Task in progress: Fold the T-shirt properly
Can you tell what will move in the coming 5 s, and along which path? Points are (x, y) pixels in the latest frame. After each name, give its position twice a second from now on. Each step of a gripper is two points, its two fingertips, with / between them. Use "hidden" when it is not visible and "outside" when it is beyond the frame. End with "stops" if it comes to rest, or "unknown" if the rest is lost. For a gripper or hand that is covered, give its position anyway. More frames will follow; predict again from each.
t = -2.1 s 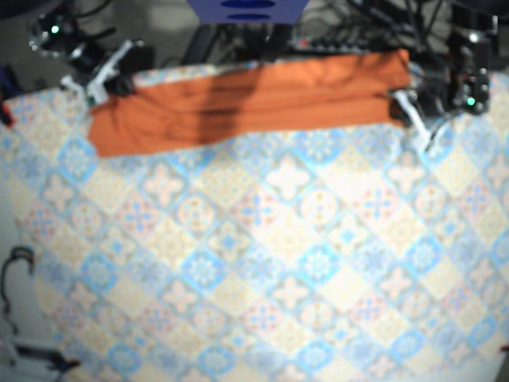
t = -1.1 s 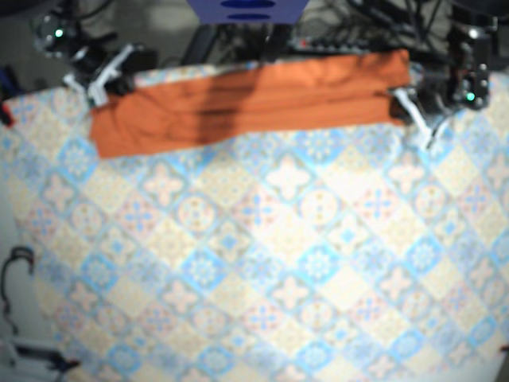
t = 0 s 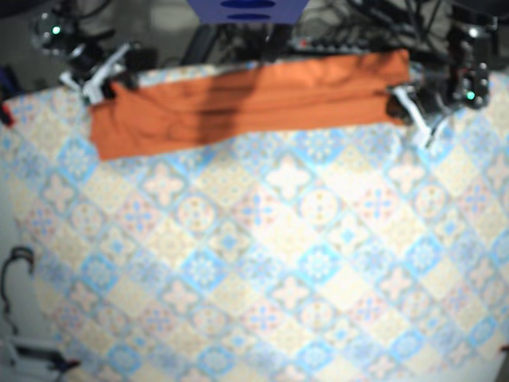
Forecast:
orange T-shirt: (245, 104) (250, 102) (256, 99) (257, 99) (257, 99) (257, 99) (257, 99) (257, 100) (257, 101) (257, 103) (254, 106)
robot's left gripper: (396, 102)/(390, 100) (414, 86)/(402, 82) (437, 68)/(425, 65) (437, 69)/(425, 66) (429, 65)/(418, 62) stops
robot's right gripper: (136, 79)/(118, 86) (132, 77)/(112, 83) (124, 78)/(104, 84) (123, 78)/(104, 84) (122, 80)/(103, 86) (109, 115)/(80, 126) (148, 115)/(123, 129) (154, 113)/(130, 125) (159, 116)/(154, 119) (155, 135)/(153, 136) (145, 144)/(143, 145)

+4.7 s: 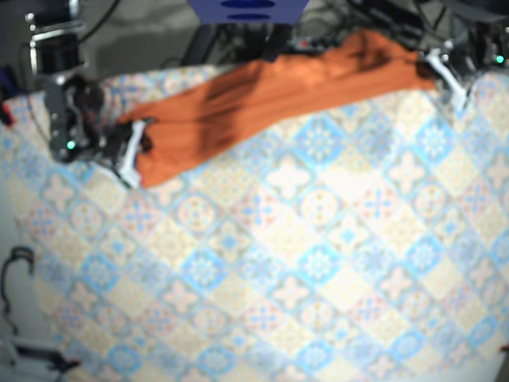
orange T-shirt: (257, 103) (253, 108) (246, 115) (239, 123) (236, 133) (239, 145) (243, 157) (246, 163) (249, 159) (250, 153) (255, 146)
robot's left gripper: (430, 64)/(418, 62) (428, 61)/(417, 58) (431, 53)/(411, 48) (431, 51)/(411, 46) (431, 47)/(410, 42) (422, 41)/(402, 37) (412, 35)/(392, 32) (414, 37)/(395, 34) (413, 31)/(394, 29) stops
robot's right gripper: (147, 137)/(145, 138) (144, 152)/(141, 153) (134, 156)/(132, 158) (127, 181)/(125, 183) (142, 200)/(140, 202) (143, 237)/(141, 239) (172, 256)/(170, 259) (172, 304)/(170, 306) (177, 272)/(175, 275) (160, 246)/(157, 249) (168, 230)/(166, 233)

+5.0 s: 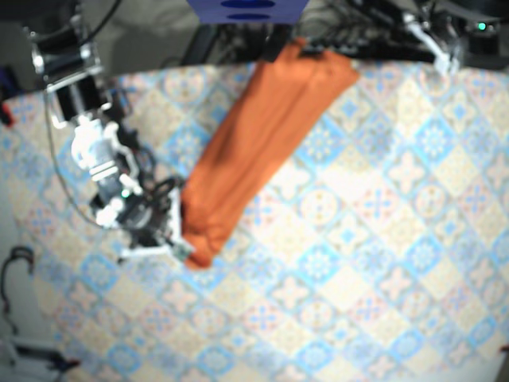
orange T-shirt: (255, 146) (255, 145) (257, 143) (260, 141) (260, 138) (261, 136) (262, 134) stops
robot's right gripper: (168, 230)/(166, 233) (180, 191)/(178, 194) (220, 174)/(217, 177) (226, 176)/(224, 179) (227, 155)/(225, 158) (231, 154)/(229, 157) (238, 145)/(236, 148) (253, 144)/(251, 147) (258, 138)/(250, 150) (265, 134)/(248, 155) (265, 129)/(248, 152)

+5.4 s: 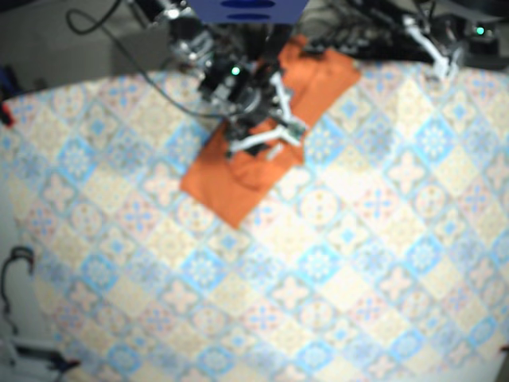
robot's left gripper: (416, 35)/(396, 33) (408, 31)/(387, 26) (381, 15)/(362, 5) (369, 17)/(350, 10) (336, 16)/(308, 11) (349, 24)/(321, 24) (343, 34)/(313, 29) (331, 52)/(302, 46) (333, 61)/(305, 56) (322, 56)/(294, 50) (313, 53)/(291, 48)
robot's right gripper: (277, 116)/(261, 140) (260, 123)/(239, 151) (233, 121)/(214, 148) (236, 124)/(217, 151) (227, 130)/(206, 156) (228, 130)/(208, 156) (228, 128)/(208, 154) (229, 126)/(209, 153) (230, 122)/(210, 149) stops

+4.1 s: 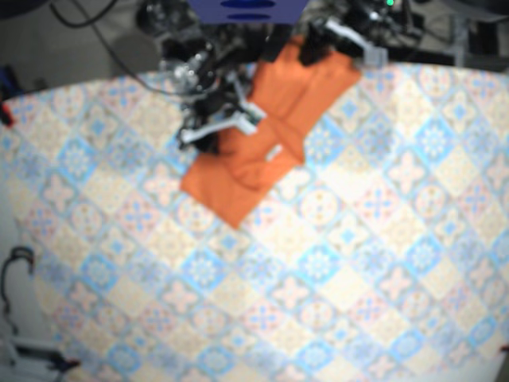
orange T-shirt: (266, 134) (266, 134) (266, 134) (266, 134) (266, 134) (266, 134) (266, 134) (266, 134) (263, 137) (260, 141) (257, 146)
robot's left gripper: (332, 60)/(303, 55) (319, 54)/(290, 48) (311, 52)/(294, 48) (309, 52)/(297, 49) (311, 48)/(297, 45) (326, 56)/(311, 53) (322, 55)/(314, 53) (316, 55)/(315, 54) (304, 71)/(303, 71) (291, 89)/(290, 88) (287, 115)/(286, 114)
robot's right gripper: (230, 122)/(209, 149) (230, 122)/(210, 149) (230, 121)/(210, 147) (230, 121)/(210, 147) (230, 121)/(210, 147) (230, 121)/(209, 147) (229, 116)/(210, 142) (229, 113)/(210, 140) (223, 109)/(202, 135) (178, 113)/(154, 134) (175, 102)/(150, 123)

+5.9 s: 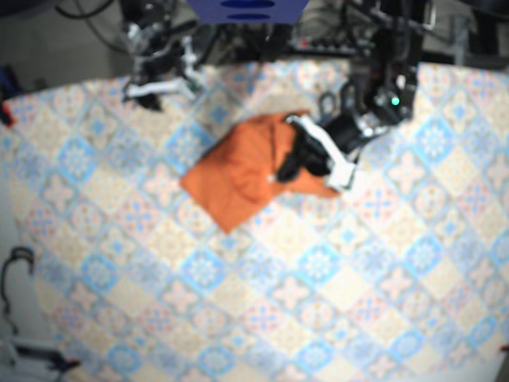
orange T-shirt: (254, 166) (249, 169) (241, 175) (241, 172) (244, 167) (244, 167) (244, 167) (244, 167) (244, 169) (242, 171) (240, 173)
robot's left gripper: (283, 169)/(282, 167) (266, 175)/(265, 174) (249, 192)/(248, 191) (235, 183)/(226, 178) (248, 189)/(232, 178) (295, 154)/(278, 141) (332, 126)/(315, 117) (305, 112)/(283, 101) (298, 120)/(275, 109) (286, 136)/(276, 132) (271, 141)/(270, 140)
robot's right gripper: (181, 80)/(157, 102) (204, 62)/(182, 86) (202, 51)/(183, 76) (207, 46)/(187, 71) (207, 45)/(187, 70) (207, 45)/(187, 70) (207, 45)/(187, 70) (207, 45)/(187, 70) (207, 45)/(187, 70) (206, 41)/(187, 66) (206, 40)/(187, 66)

